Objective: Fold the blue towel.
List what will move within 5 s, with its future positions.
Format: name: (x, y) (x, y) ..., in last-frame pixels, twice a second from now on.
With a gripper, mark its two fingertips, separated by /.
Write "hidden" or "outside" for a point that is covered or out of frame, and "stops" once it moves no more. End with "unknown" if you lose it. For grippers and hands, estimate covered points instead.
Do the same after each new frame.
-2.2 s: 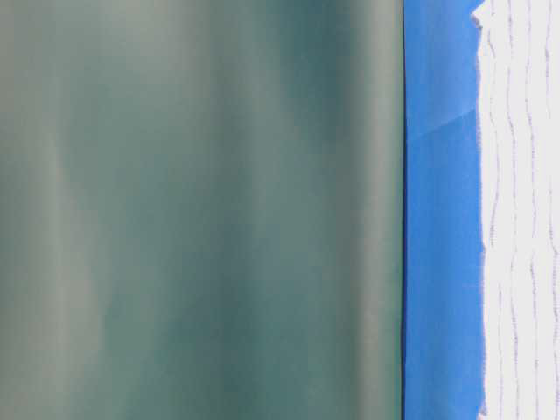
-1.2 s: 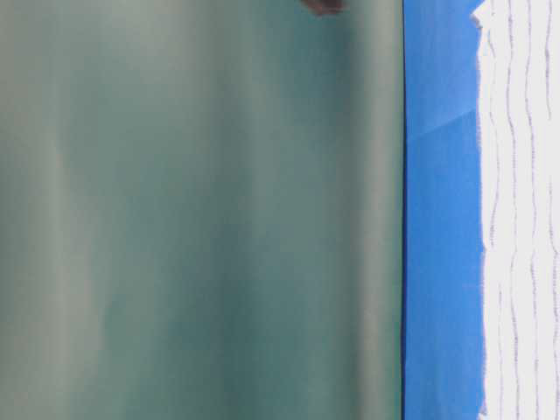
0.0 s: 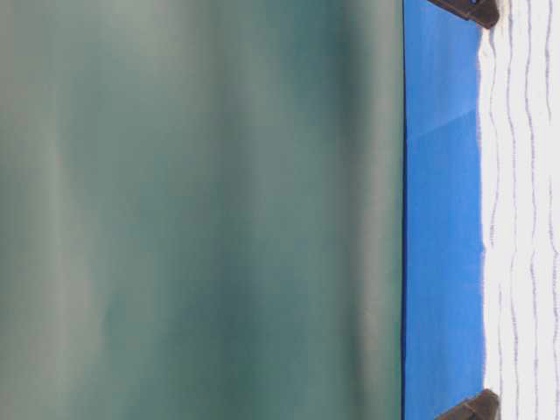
white towel with blue stripes: (522, 207) (519, 208) (502, 201) (497, 204) (475, 206) (502, 203) (537, 106) (558, 44) stops
left gripper: (498, 399)/(488, 391) (487, 399)/(480, 393) (455, 402)/(447, 395) (446, 402)/(437, 396) outside outside outside outside outside outside outside
right gripper: (497, 21)/(489, 27) (488, 21)/(480, 26) (429, 31)/(420, 36) (426, 23)/(417, 29) (393, 0)/(387, 3) outside outside outside outside outside outside

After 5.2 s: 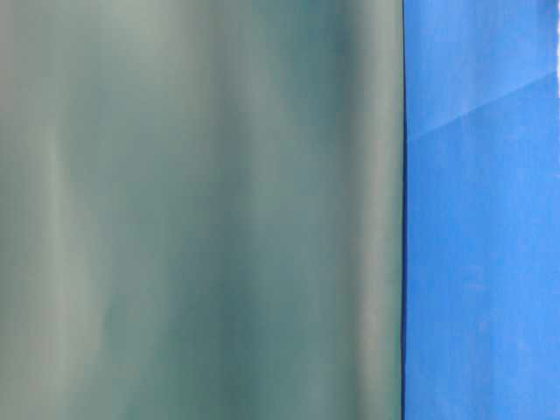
white towel with blue stripes: (558, 44) (558, 79) (531, 187) (467, 199) (451, 179) (435, 158) (424, 81) (442, 82) (482, 147) (490, 197) (499, 213)
left gripper: outside outside outside outside outside (338, 176)/(329, 171) (347, 31)/(337, 27) (368, 18)/(358, 17) (438, 122)/(426, 118) (485, 219)/(472, 214) (504, 259)/(483, 254)
right gripper: outside outside outside outside outside (291, 111)/(283, 116) (319, 177)/(313, 182) (333, 193)/(327, 197) (357, 196)/(351, 201) (382, 226)/(375, 231) (390, 255)/(382, 261)

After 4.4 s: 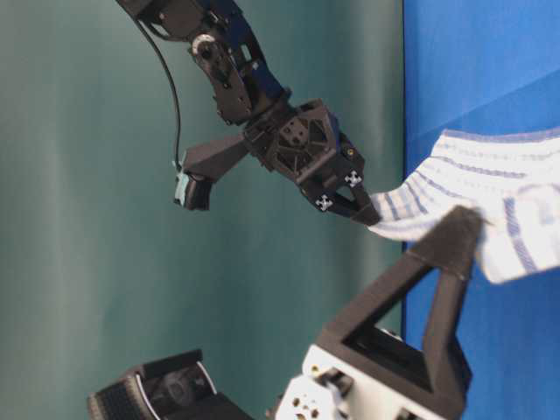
white towel with blue stripes: (488, 194) (499, 212) (501, 220) (502, 225) (502, 225) (502, 225) (502, 225) (502, 225) (500, 225) (493, 228) (482, 231)
left gripper: (478, 214)/(466, 210) (521, 244)/(502, 237) (413, 336)/(384, 340) (328, 371)/(303, 376) (301, 327)/(292, 323) (329, 295)/(320, 291) (389, 274)/(380, 269) (448, 254)/(440, 247) (444, 255)/(437, 250) (429, 257)/(422, 253) (404, 262)/(397, 257)
right gripper: (379, 220)/(372, 225) (396, 259)/(388, 265) (354, 234)/(346, 240) (323, 190)/(316, 196) (317, 145)/(310, 151) (340, 148)/(334, 154) (398, 161)/(392, 167) (456, 173)/(450, 179) (450, 175)/(444, 180) (436, 178)/(430, 183) (411, 185)/(405, 190)

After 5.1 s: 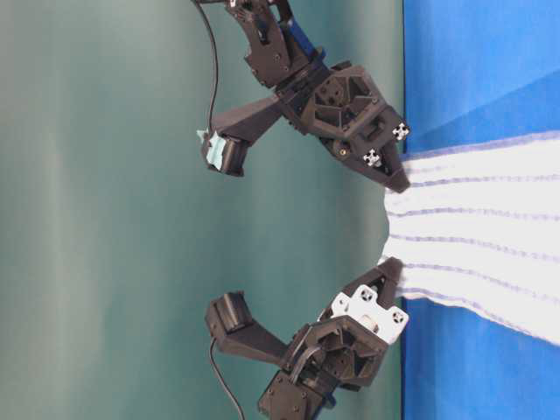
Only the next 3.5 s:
white towel with blue stripes: (480, 232) (476, 233) (490, 238) (508, 237) (526, 236) (532, 235) stops
left gripper: (401, 262)/(394, 258) (387, 272)/(378, 267) (436, 291)/(426, 286) (488, 312)/(475, 305) (540, 332)/(524, 324) (558, 337)/(554, 330) (553, 400)/(540, 372) outside
right gripper: (408, 186)/(401, 192) (417, 179)/(409, 186) (455, 185)/(445, 192) (495, 173)/(484, 181) (536, 160)/(524, 169) (557, 147)/(554, 156) (555, 146)/(521, 150) (415, 71)/(385, 96)

